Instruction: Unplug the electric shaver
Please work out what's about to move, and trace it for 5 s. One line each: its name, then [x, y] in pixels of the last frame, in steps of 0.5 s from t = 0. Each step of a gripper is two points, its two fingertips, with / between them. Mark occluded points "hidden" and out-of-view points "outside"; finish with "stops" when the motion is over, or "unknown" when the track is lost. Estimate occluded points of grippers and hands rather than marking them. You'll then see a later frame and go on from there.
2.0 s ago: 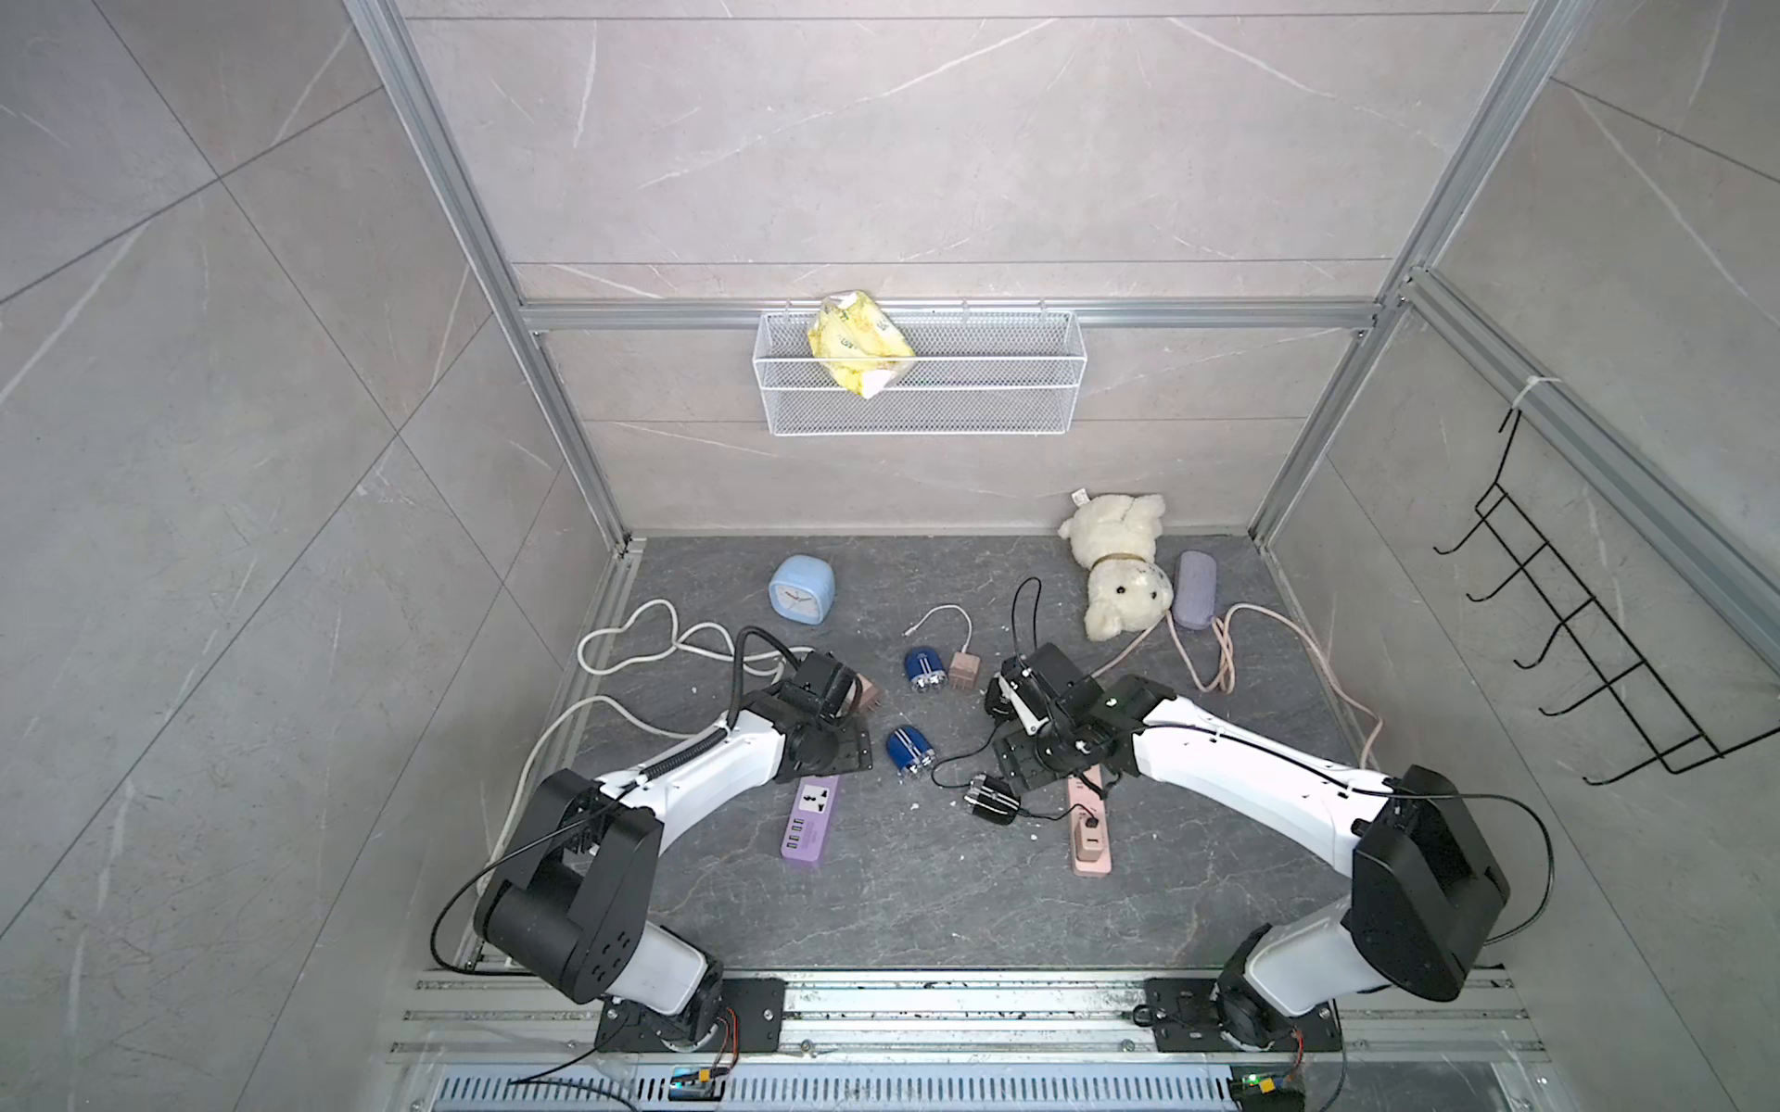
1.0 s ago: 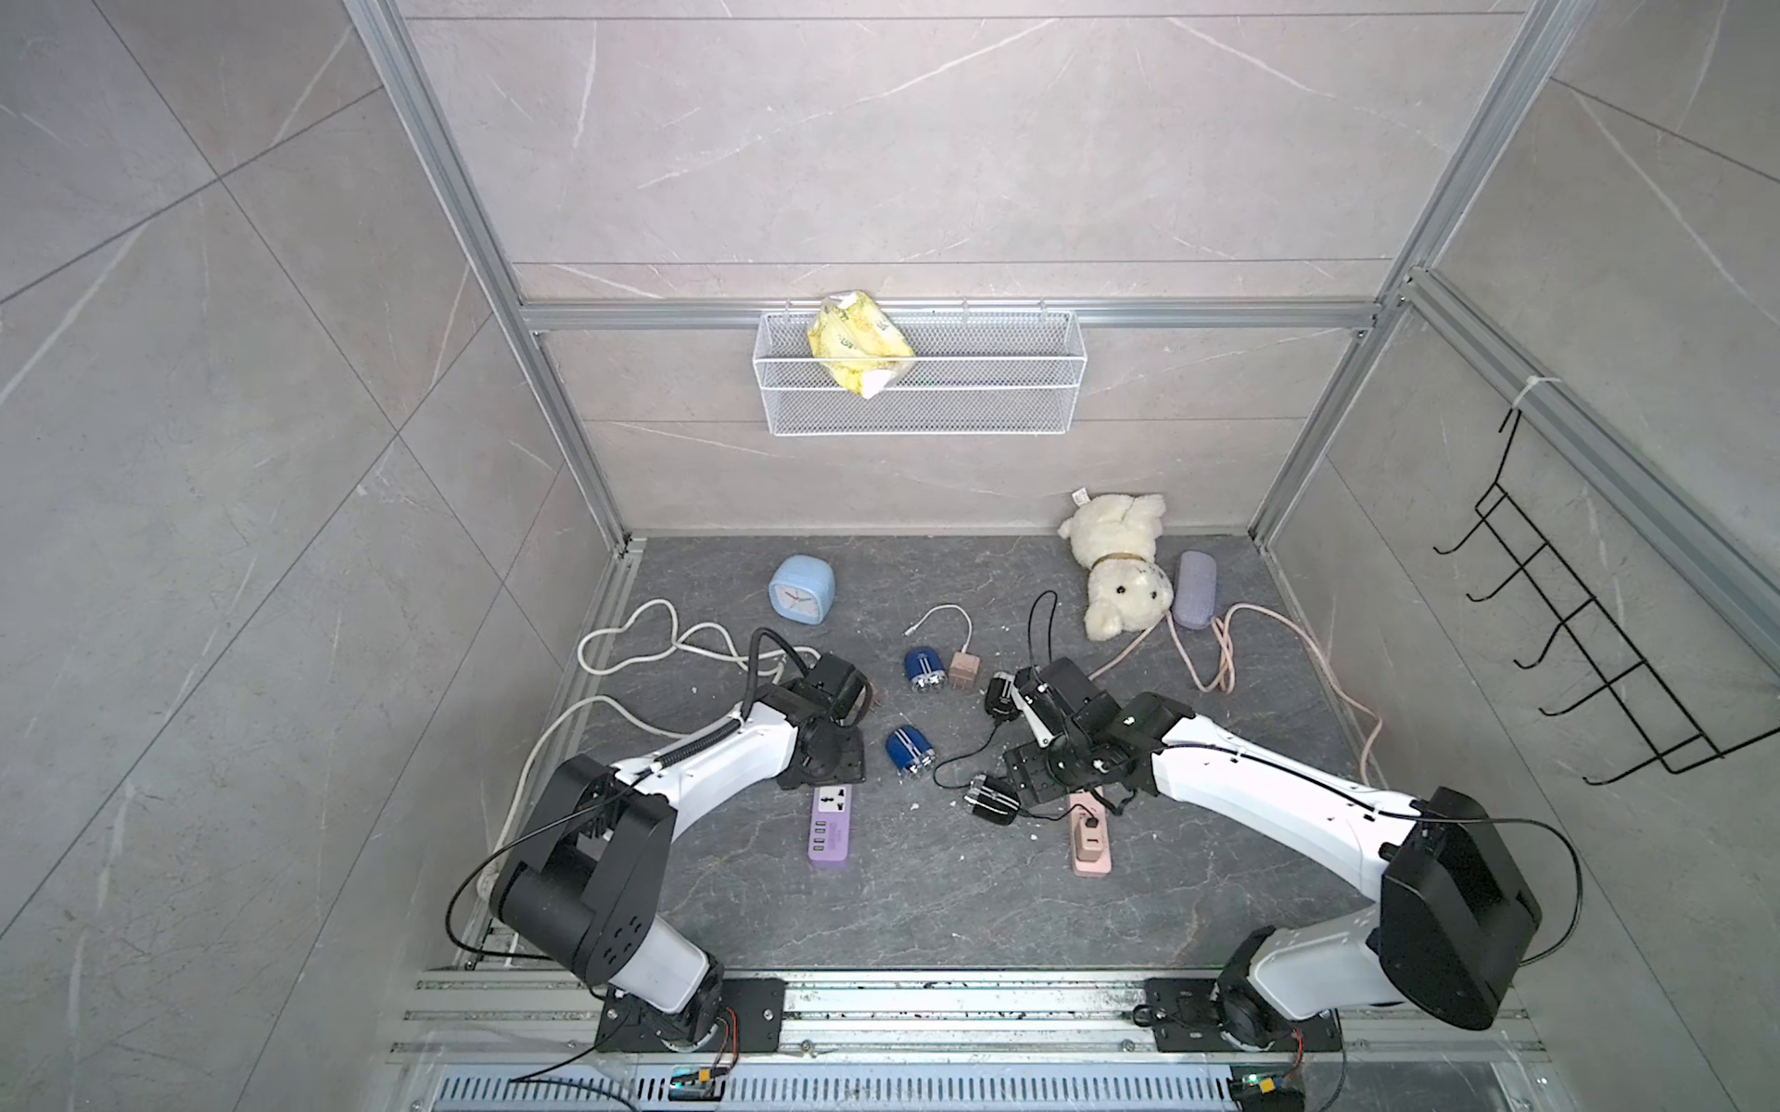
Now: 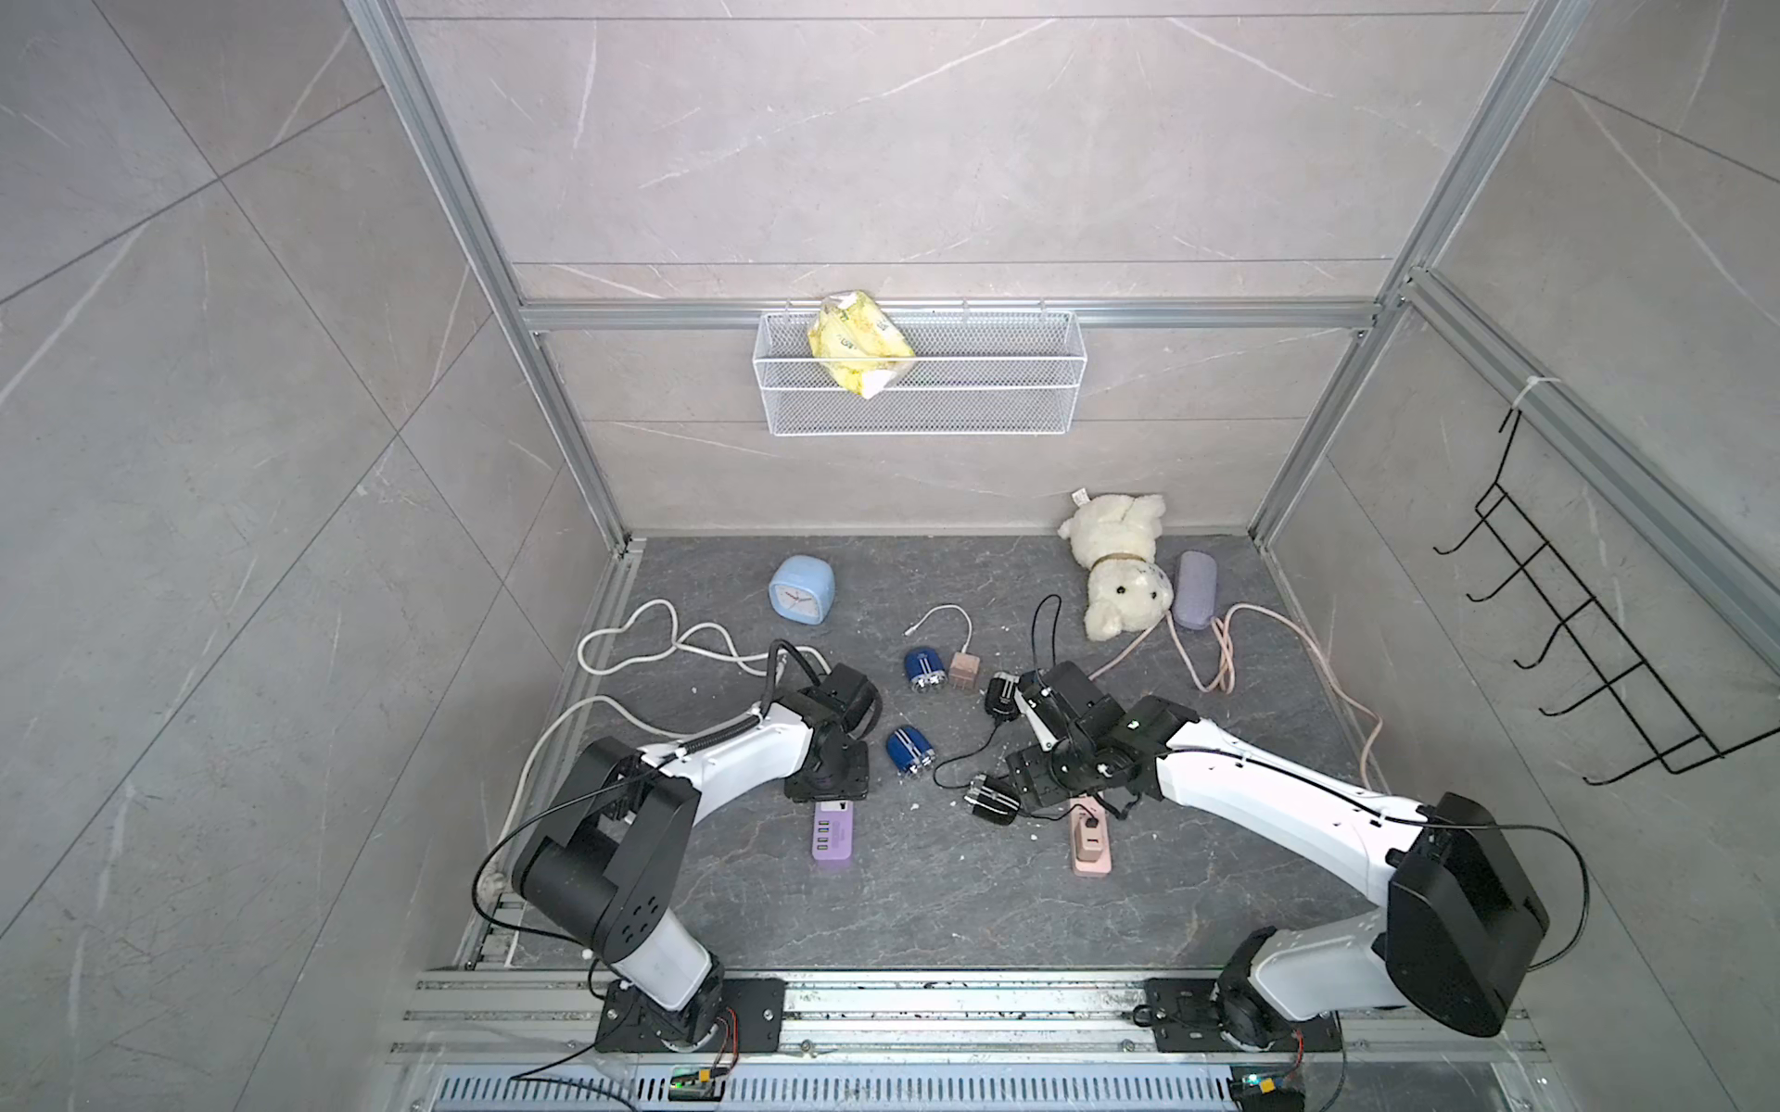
purple power strip: [834, 801] [795, 780] stops
robot's left gripper: [819, 790]/[853, 788] [775, 769]/[808, 763] [763, 752]/[826, 745] [934, 703]/[988, 747] [987, 746]/[1021, 805] [986, 765]/[1014, 827] [981, 775]/[1006, 836] [987, 783]/[1007, 831] [988, 801]/[1010, 850] [991, 786]/[1019, 834] [989, 784]/[1018, 832]
robot's right gripper: [1013, 785]/[1064, 765] [1014, 783]/[1064, 765] [1013, 779]/[1065, 760] [1031, 755]/[1087, 740] [1071, 765]/[1135, 755] [1079, 767]/[1144, 759] [1074, 777]/[1139, 769] [1075, 779]/[1140, 770] [1072, 791]/[1130, 781] [1051, 844]/[1084, 841] [1025, 843]/[1047, 847]

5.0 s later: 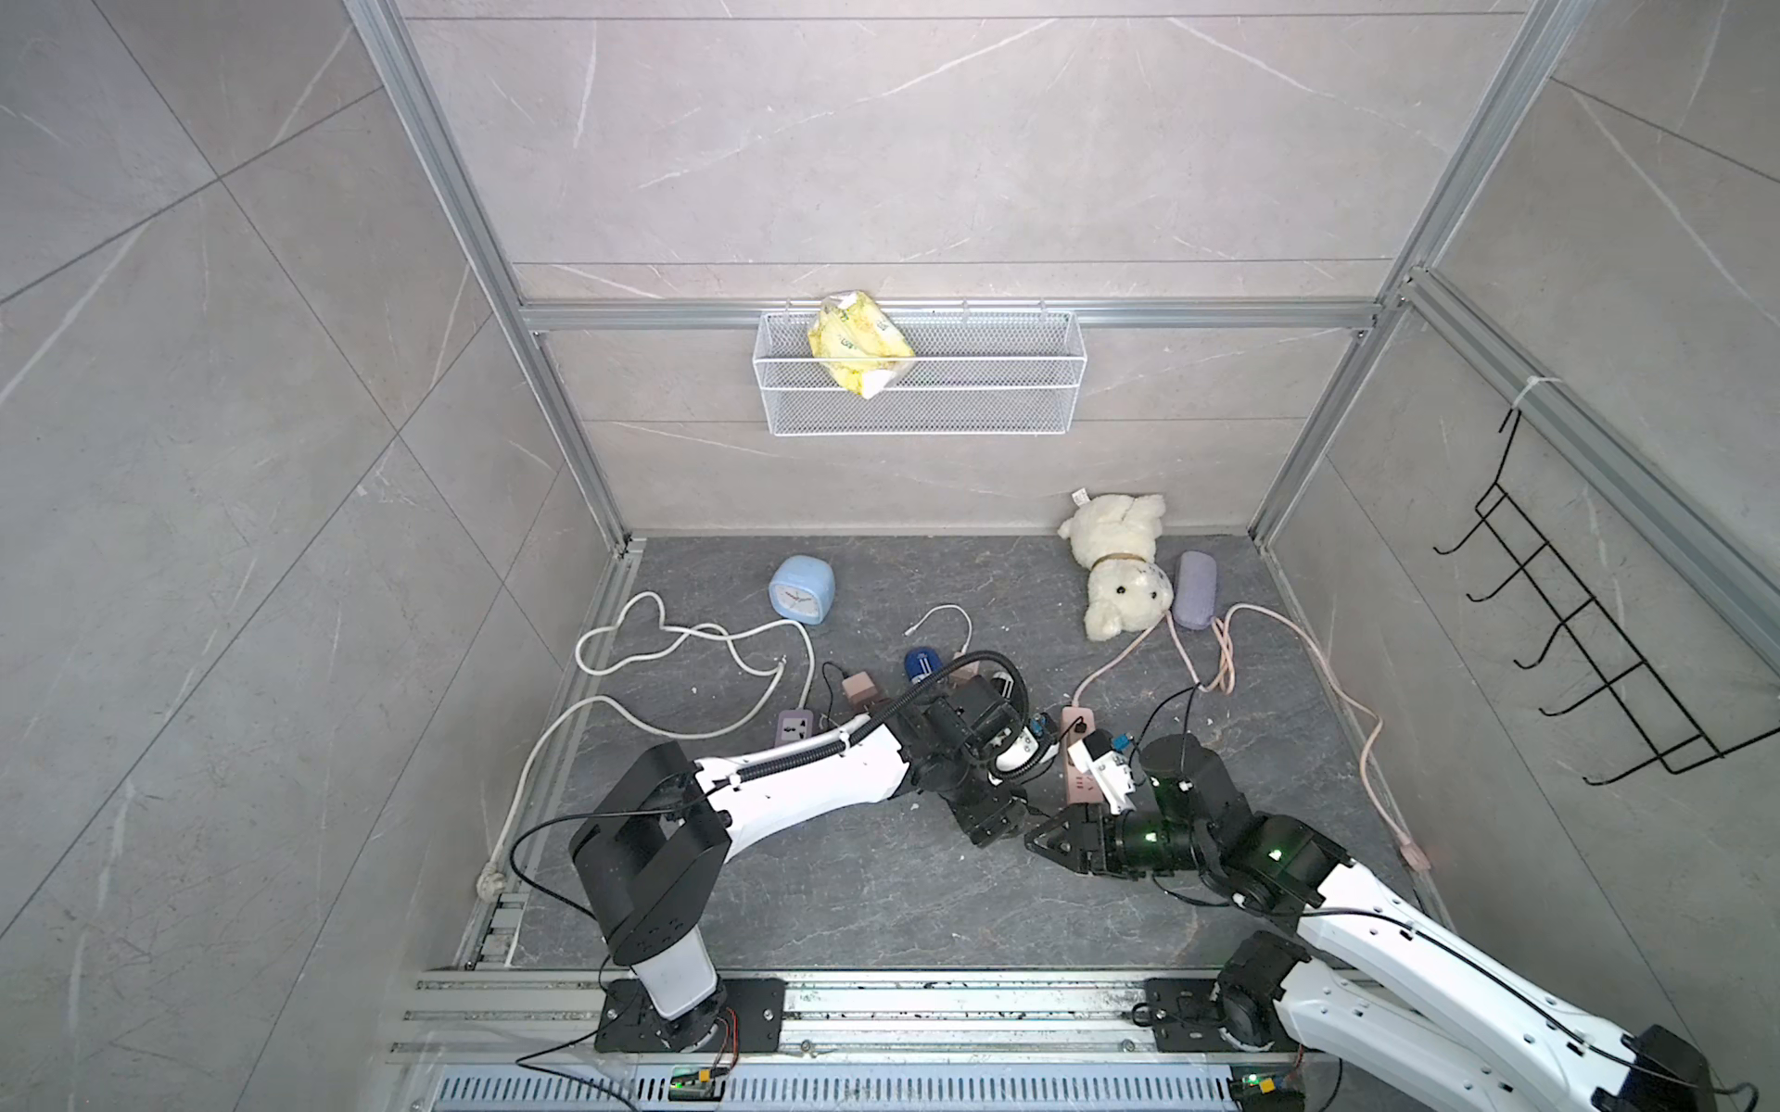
robot's left gripper: [989, 784]/[1018, 832] [990, 780]/[1021, 828] [986, 781]/[1017, 827] [985, 782]/[1017, 829] [982, 782]/[1014, 829] [980, 783]/[1013, 829] [988, 779]/[1021, 826] [972, 799]/[1006, 845] [937, 798]/[977, 838] [895, 811]/[943, 838] [881, 828]/[931, 847]
robot's right gripper: [1025, 843]/[1047, 847] [1019, 828]/[1036, 834] [1024, 817]/[1038, 825] [1019, 807]/[1031, 816] [1019, 803]/[1026, 808] [1021, 805]/[1023, 806] [1031, 802]/[1033, 803] [1048, 808]/[1050, 809] [1037, 823]/[1040, 824] [1027, 841]/[1030, 841] [1036, 842]/[1039, 843]

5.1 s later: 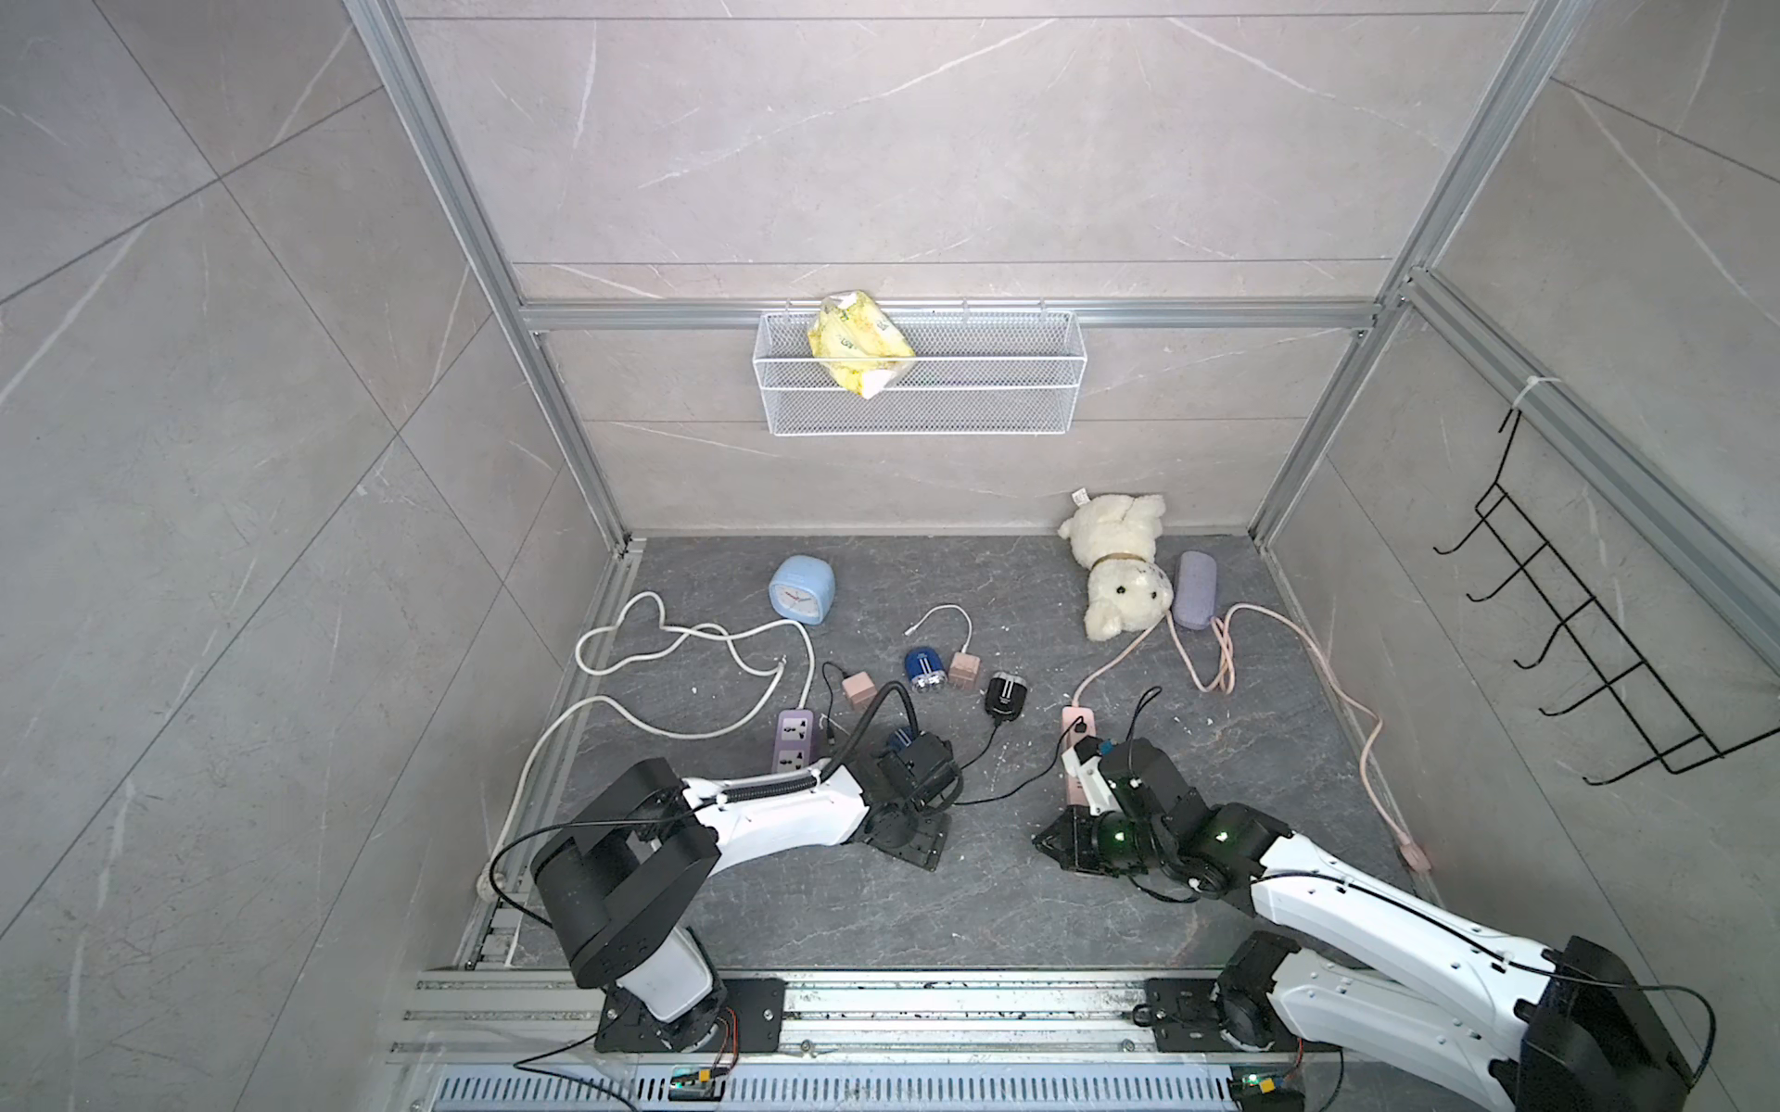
pink charger with black cable: hidden hidden hidden [1090, 823] hidden hidden hidden hidden [1067, 843] stops
robot's left gripper: [882, 827]/[932, 846] [879, 825]/[942, 847] [877, 812]/[944, 835] [963, 764]/[1028, 797] [1044, 779]/[1099, 818] [1042, 796]/[1108, 835] [1064, 803]/[1125, 838] [1074, 820]/[1111, 840] [1062, 822]/[1083, 829] stops
robot's right gripper: [1038, 844]/[1041, 844] [1040, 846]/[1055, 848] [1041, 840]/[1066, 842] [1085, 799]/[1124, 802] [1128, 739]/[1147, 743] [1122, 750]/[1139, 763] [1112, 762]/[1128, 776] [1110, 765]/[1127, 779] [1101, 774]/[1118, 789] [1091, 795]/[1107, 813] [1083, 801]/[1098, 818]

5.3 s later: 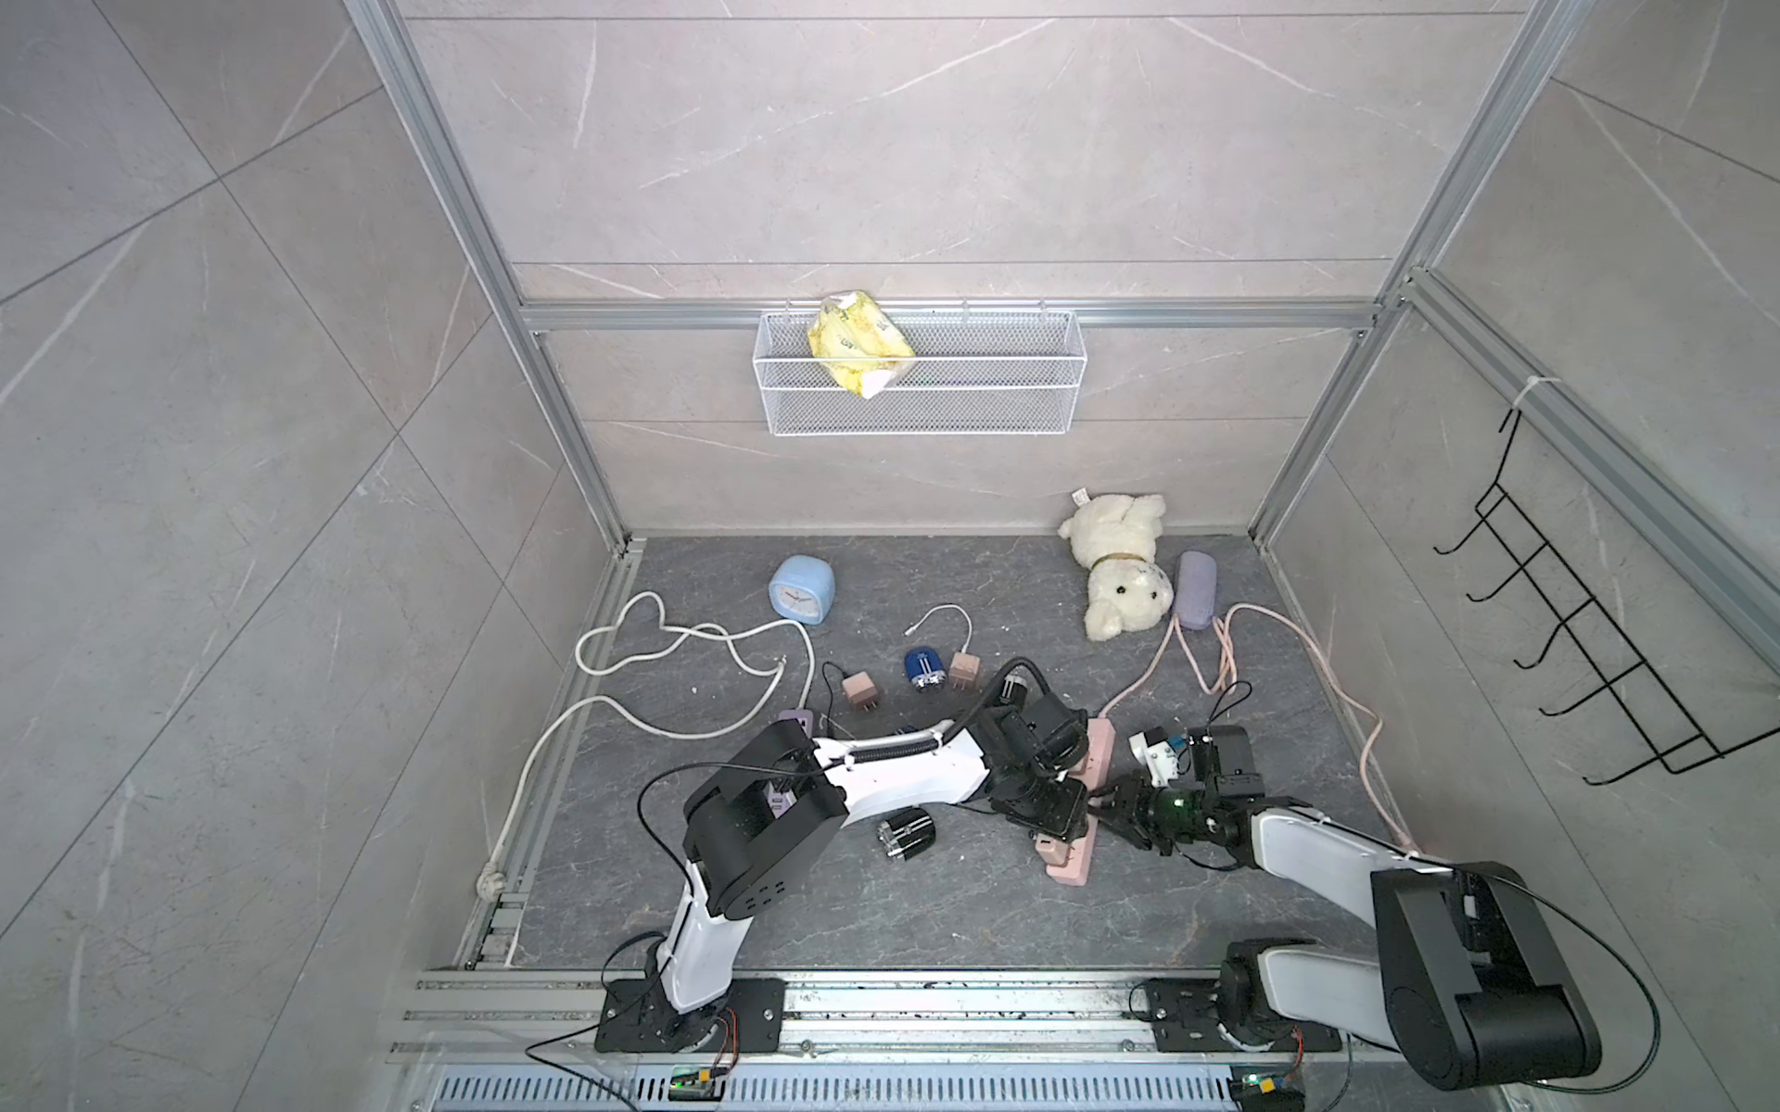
pink power strip: [1085, 801] [1087, 795] [1088, 795] [1090, 795] [1090, 795] [1090, 795] [1090, 792] [1086, 785] [1071, 776] [1062, 764] [1087, 781]
pink charger with black cable: [1051, 845] [1055, 837] [1057, 840] [1060, 842] [1061, 841] [1062, 840] [1061, 838] [1055, 835] [1040, 828] [1029, 817] [1001, 781]
robot's left gripper: [1057, 823]/[1087, 834] [1063, 812]/[1100, 826] [1057, 815]/[1089, 828] [1032, 815]/[1082, 835] [1031, 823]/[1082, 842] [1052, 830]/[1081, 840] [1058, 831]/[1077, 837] [1047, 828]/[1066, 833] [1033, 818]/[1051, 822] [1019, 808]/[1036, 812] [996, 771]/[1014, 775]
robot's right gripper: [1079, 805]/[1088, 814] [1082, 795]/[1092, 805] [1083, 797]/[1094, 806] [1088, 796]/[1099, 805] [1088, 796]/[1100, 805] [1088, 796]/[1100, 805] [1089, 795]/[1101, 803] [1079, 787]/[1093, 794] [1070, 783]/[1084, 789] [1063, 774]/[1076, 780] [1085, 786]/[1101, 791]

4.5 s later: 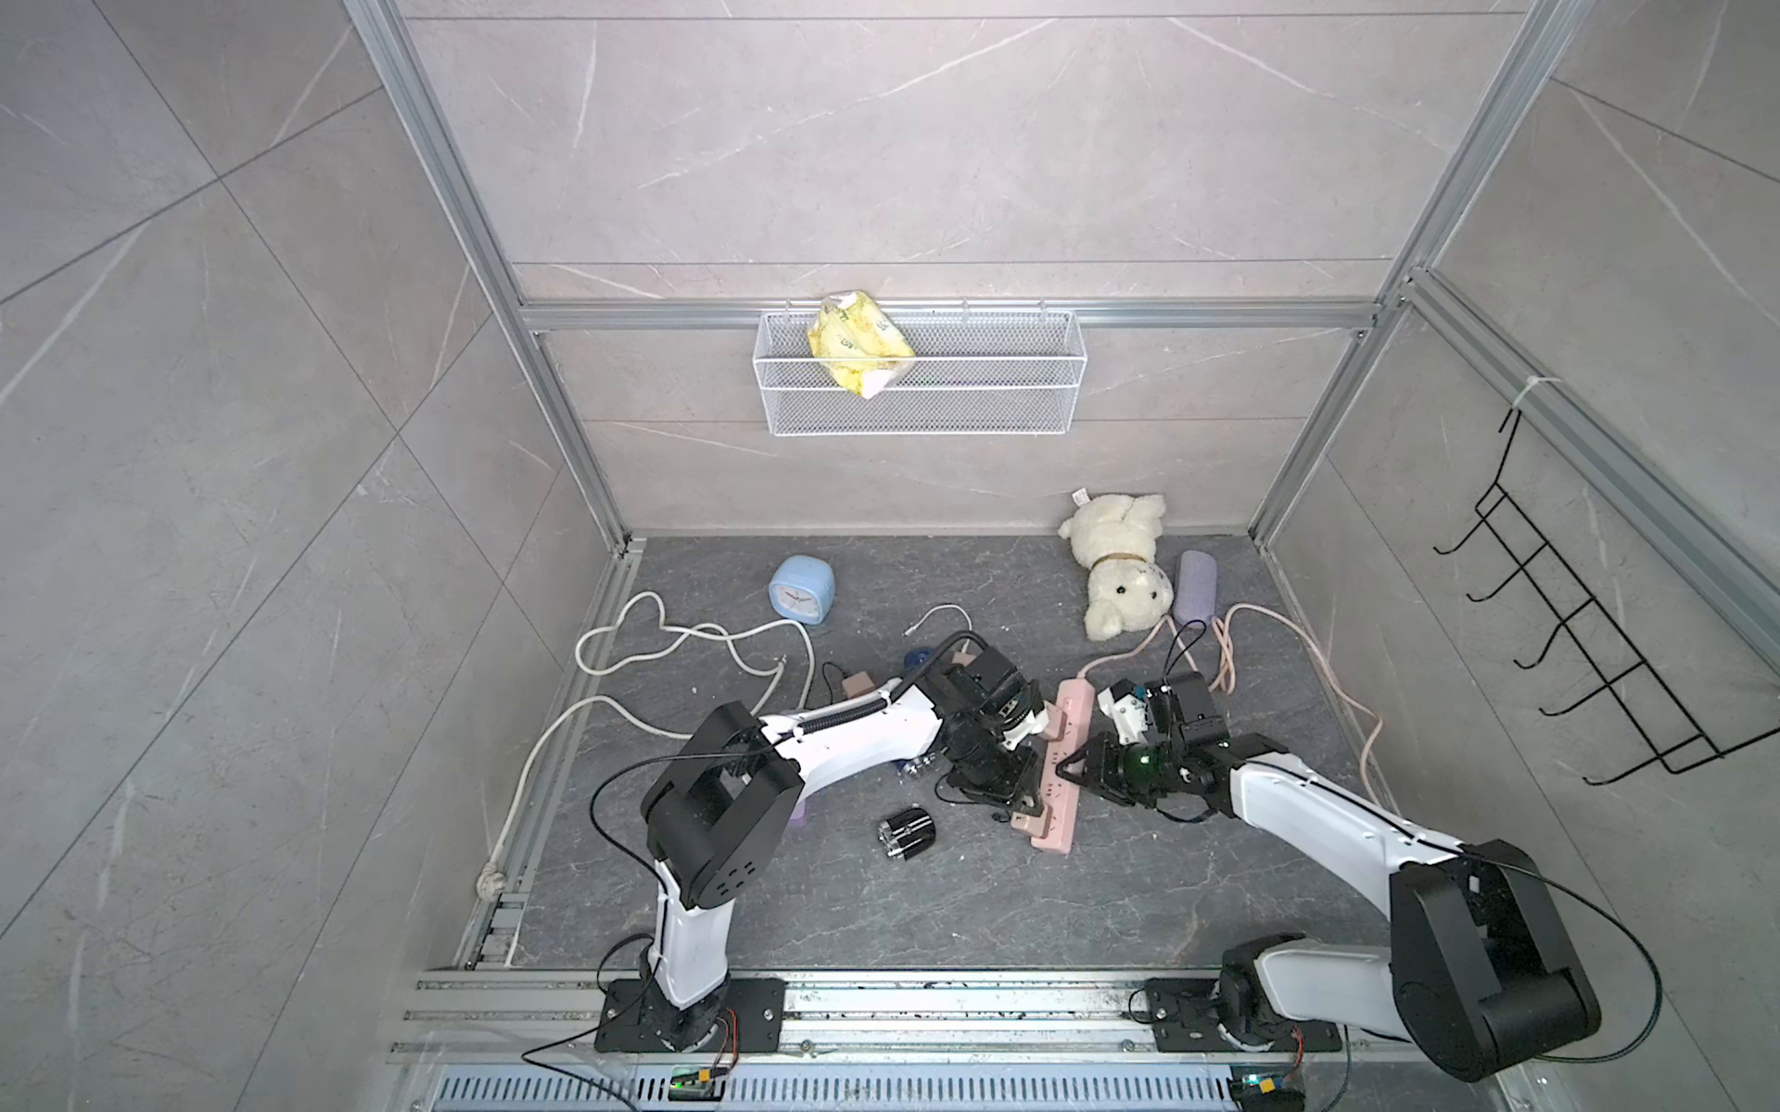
pink power strip: [1062, 764] [1087, 781] [1086, 781] [1080, 780] [1083, 787] stops
pink charger with black cable: [1029, 817] [1001, 781] [963, 781] [921, 791] [921, 786] [937, 786] stops
pink charger with black cable: [1046, 720] [1060, 739] [1058, 739] [1052, 738] [1058, 745] stops
robot's left gripper: [1019, 808]/[1036, 812] [996, 771]/[1014, 775] [956, 760]/[975, 767] [912, 785]/[931, 791] [906, 781]/[924, 785] [940, 772]/[957, 776] [940, 780]/[962, 785] [920, 778]/[979, 795] [907, 755]/[969, 774] [902, 749]/[964, 769] [877, 758]/[941, 780]
robot's right gripper: [1063, 774]/[1076, 780] [1085, 786]/[1101, 791] [1080, 782]/[1095, 788] [1076, 785]/[1090, 791] [1081, 792]/[1096, 798] [1082, 793]/[1097, 800] [1083, 795]/[1097, 801] [1086, 795]/[1102, 802] [1085, 775]/[1117, 786] [1055, 710]/[1092, 714] [989, 698]/[1033, 694]

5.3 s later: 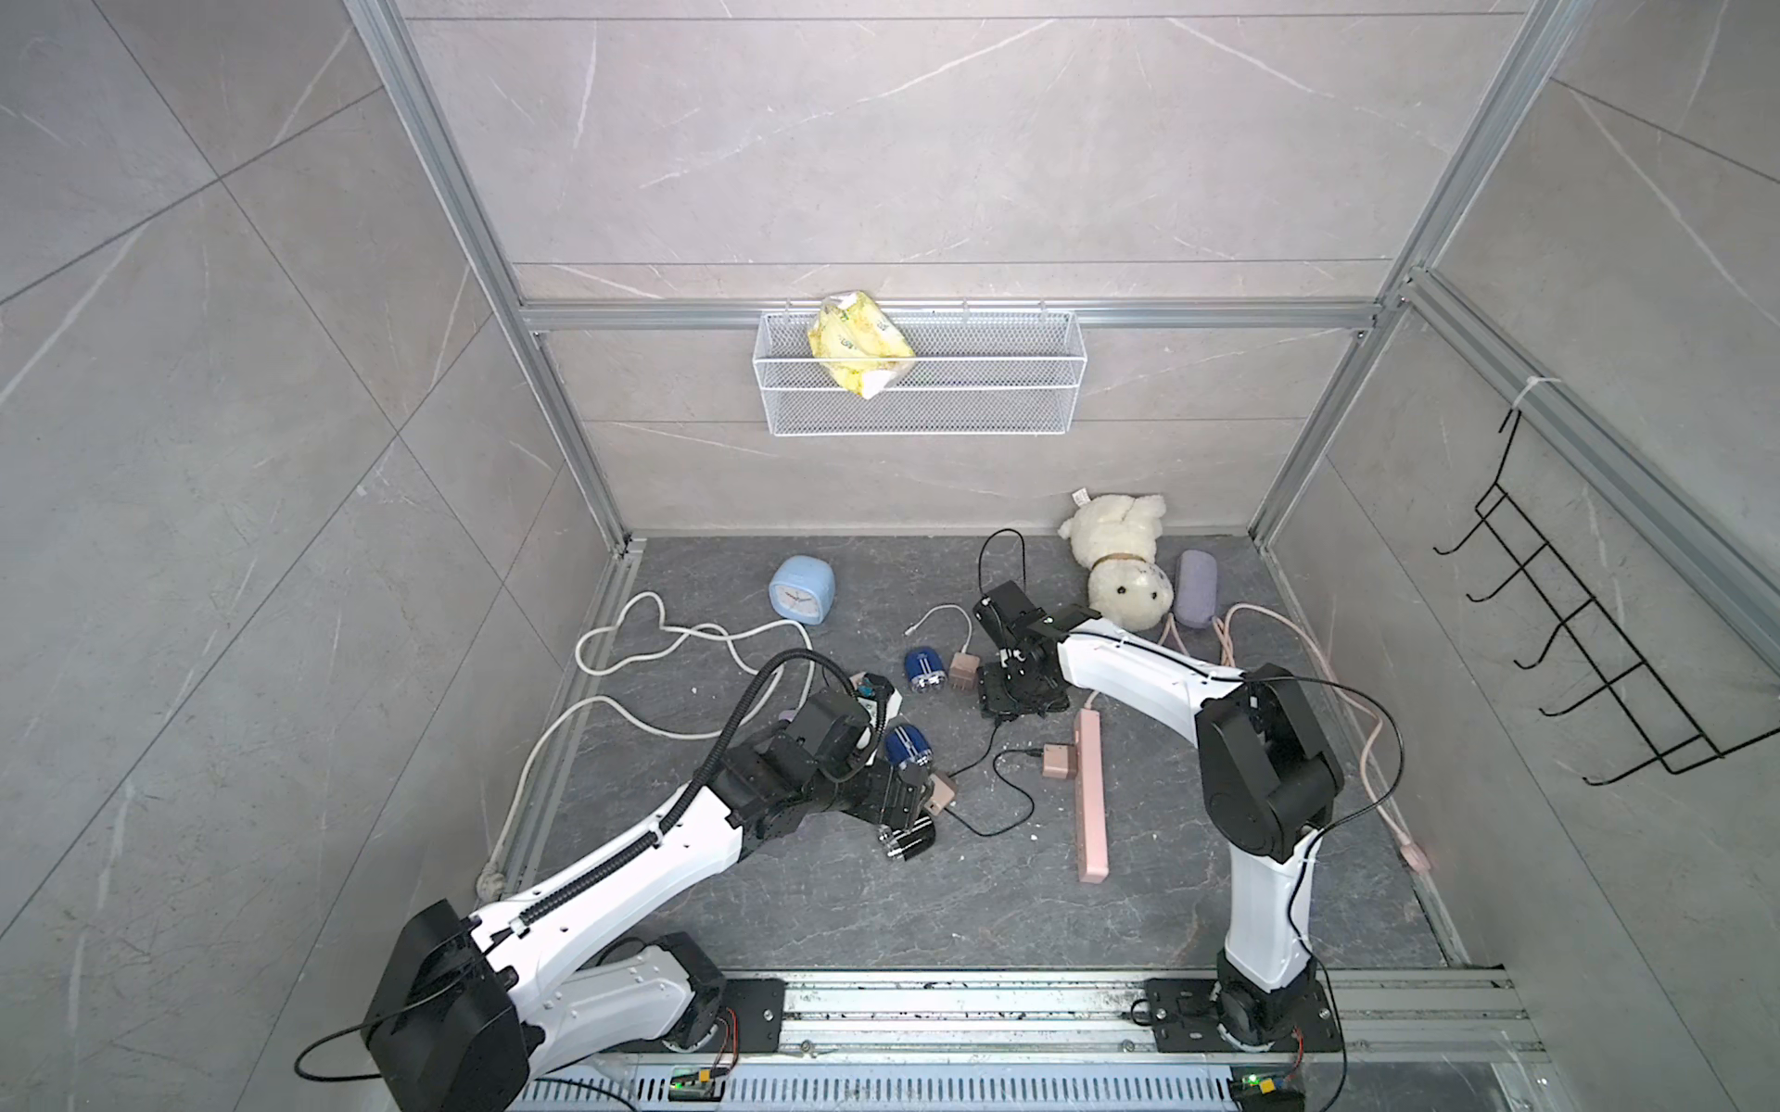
black electric shaver: [1004, 695] [997, 695] [996, 715] [994, 714] [993, 691] [994, 688] [997, 686] [1003, 662] [1009, 642] [993, 684] [965, 734]
pink charger with black cable: [937, 795] [937, 793] [939, 791] [940, 790] [942, 790] [941, 791] [941, 792] [948, 784] [962, 767] stops
robot's right gripper: [989, 705]/[1036, 701] [978, 705]/[1022, 700] [985, 710]/[1008, 703] [990, 737]/[1035, 722] [958, 699]/[1007, 691] [968, 693]/[1017, 688] [973, 697]/[1009, 693] [979, 657]/[1018, 654] [981, 642]/[1021, 638] [969, 687]/[1005, 672] [945, 752]/[975, 728]

